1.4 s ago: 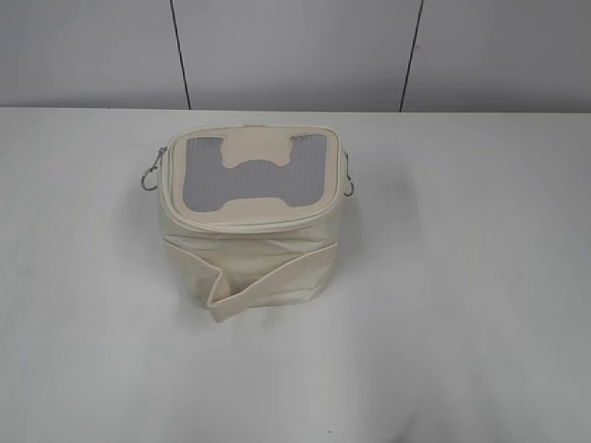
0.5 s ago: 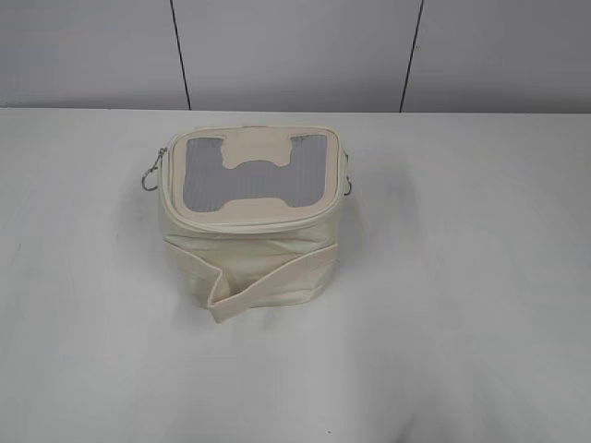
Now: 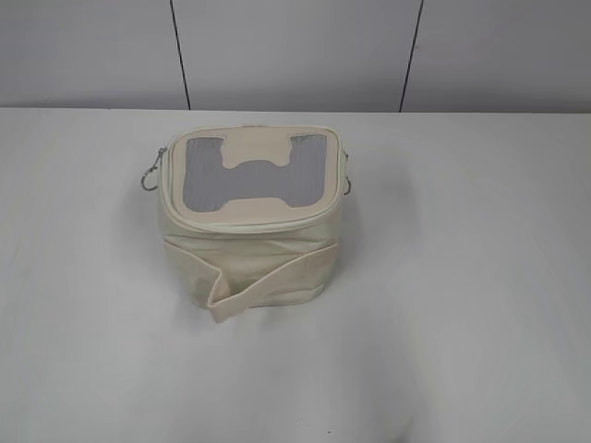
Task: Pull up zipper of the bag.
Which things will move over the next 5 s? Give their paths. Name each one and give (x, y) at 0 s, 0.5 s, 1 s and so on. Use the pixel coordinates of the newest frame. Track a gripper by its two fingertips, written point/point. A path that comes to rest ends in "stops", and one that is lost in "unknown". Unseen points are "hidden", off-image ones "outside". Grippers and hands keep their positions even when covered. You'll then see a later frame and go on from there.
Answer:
metal ring zipper pull: (152, 172) (152, 172) (152, 172) (152, 171) (151, 168) (149, 166) (149, 164) (148, 163) (145, 161) (149, 172) (178, 233)
robot's left gripper: outside outside outside outside outside (32, 162)/(66, 178) (107, 160)/(139, 186) (121, 141)/(154, 166) (154, 166)/(155, 167) (134, 184)/(134, 184) (167, 264)/(167, 264)
robot's right gripper: outside (389, 50)/(405, 42) (230, 83)/(240, 74) (207, 139)/(218, 130) (213, 140)/(215, 139) stops

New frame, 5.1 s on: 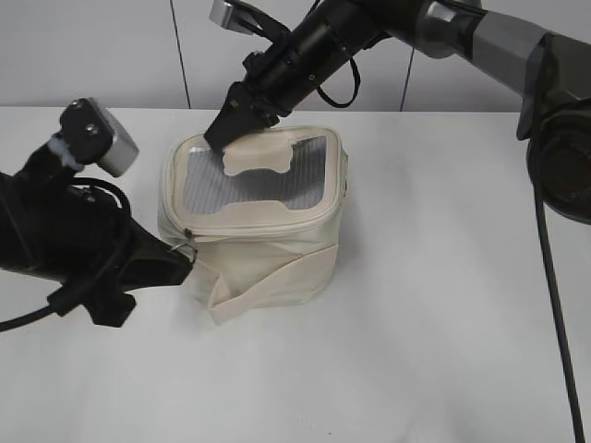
metal ring zipper pull: (185, 247) (209, 251) (232, 254) (241, 256) (241, 257) (242, 257) (242, 255) stops
robot's left gripper: (179, 270)/(179, 270) (255, 283)/(257, 285) (152, 218)/(174, 239) (158, 75)/(179, 86) (270, 84)/(282, 101) (294, 121)/(304, 139) (296, 128)/(297, 129) stops
robot's right gripper: (213, 140)/(215, 140) (213, 141)/(215, 141) (262, 98)/(275, 100) (376, 87)/(383, 92) (408, 147)/(424, 151) (388, 159)/(410, 163) (358, 184)/(382, 179) (353, 206)/(375, 199) (346, 191)/(367, 184) (341, 174)/(363, 167) (333, 188)/(334, 188)

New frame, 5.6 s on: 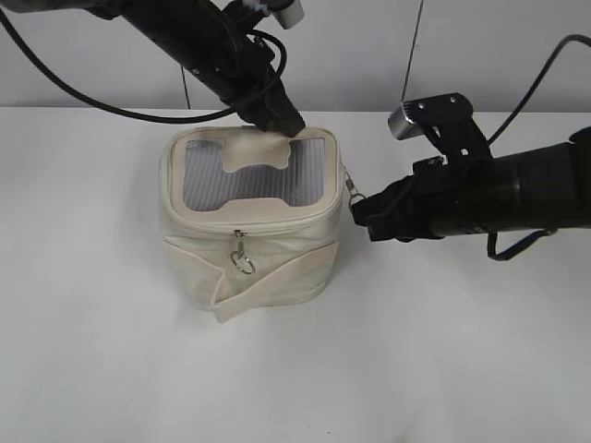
metal ring zipper pull: (242, 255) (242, 255) (206, 240) (211, 244) (216, 247) stops
metal ring zipper pull: (354, 192) (310, 247) (224, 245) (234, 248) (244, 252) stops
robot's left gripper: (296, 127)/(296, 128) (296, 127)/(297, 128) (308, 133)/(309, 134) (298, 122)/(311, 131) (231, 72)/(248, 77) outside outside stops
robot's right gripper: (359, 216)/(360, 216) (315, 274)/(315, 274) (203, 265)/(204, 264) (183, 303)/(221, 284) (336, 357)/(374, 337) outside outside stops

